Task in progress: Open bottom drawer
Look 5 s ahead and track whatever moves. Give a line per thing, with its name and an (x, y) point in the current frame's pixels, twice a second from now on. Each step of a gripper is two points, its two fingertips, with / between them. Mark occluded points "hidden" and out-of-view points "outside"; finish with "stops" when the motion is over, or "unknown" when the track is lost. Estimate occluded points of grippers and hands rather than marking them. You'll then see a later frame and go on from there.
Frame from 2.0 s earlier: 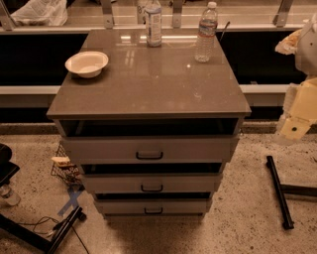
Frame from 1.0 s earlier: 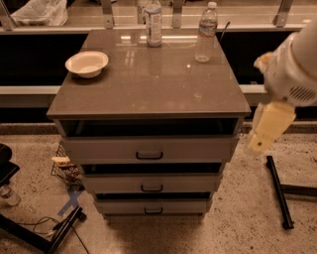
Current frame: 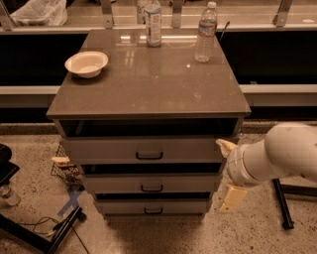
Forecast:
robot gripper with yellow fingers: (217, 141)/(223, 211) (213, 136)/(212, 202) (211, 136)/(208, 202) (207, 158)/(208, 224) (190, 187)/(199, 252) (182, 193)/(191, 251) (175, 196)/(181, 251) (168, 203)/(173, 252) (161, 209)/(165, 252) (152, 210)/(156, 252) (148, 210)/(152, 252)

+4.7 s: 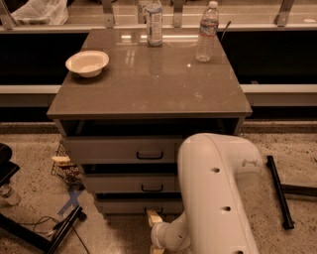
grey bottom drawer: (153, 204) (153, 204) (153, 204) (153, 204) (153, 204) (153, 204) (153, 205) (153, 206) (153, 210) stops
robot gripper with yellow fingers: (149, 211)/(153, 252) (148, 210)/(152, 252) (147, 209)/(150, 252) (147, 209)/(149, 252) (150, 208)/(152, 252) (152, 208)/(153, 249) (154, 209)/(155, 249) (154, 212)/(155, 251) (155, 219)/(156, 252) (155, 224)/(156, 252) (155, 224)/(156, 252)

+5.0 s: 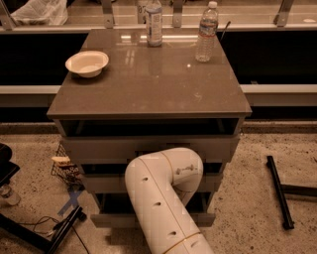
robot gripper with yellow fingers: (155, 224)/(156, 252) (155, 224)/(156, 252) (155, 224)/(156, 252) (155, 224)/(156, 252) (155, 220)/(156, 252) (152, 226)/(153, 252) (151, 228)/(152, 252) (154, 226)/(155, 252) (168, 217)/(170, 252) (182, 209)/(185, 252) (192, 204)/(196, 251)

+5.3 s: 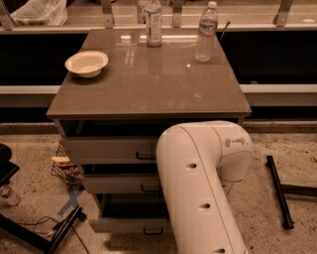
robot gripper with yellow fingers: (197, 203)/(201, 248) (207, 200)/(215, 235) (210, 198)/(221, 227) (209, 196)/(221, 221) (209, 194)/(221, 216) stops

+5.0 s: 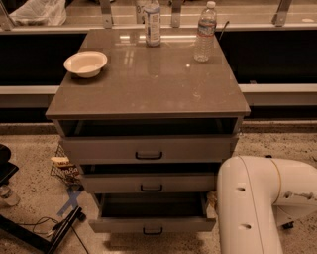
robot gripper with yellow fingers: (209, 194)/(221, 216) (209, 194)/(221, 216) (209, 194)/(221, 216) (209, 194)/(214, 214) (210, 194)/(208, 212) (210, 195)/(207, 211) (209, 195)/(217, 213) (217, 200)/(221, 217) (214, 203)/(215, 220) (204, 206)/(205, 222) (188, 207)/(190, 223)

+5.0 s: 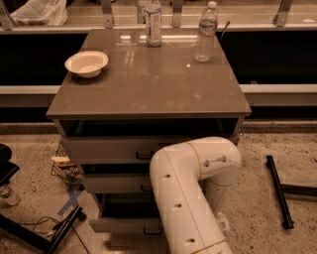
grey bottom drawer: (153, 215) (153, 215) (153, 215) (153, 216) (153, 219) (153, 223) (153, 225) stops
robot gripper with yellow fingers: (188, 207)/(190, 223) (181, 208)/(182, 224) (180, 211)/(181, 227) (179, 217)/(180, 231) (181, 223)/(182, 238) (183, 230)/(184, 244) (193, 234)/(195, 249) (198, 232)/(199, 247) (199, 229)/(201, 245) (204, 225)/(205, 241) (207, 223)/(209, 240)

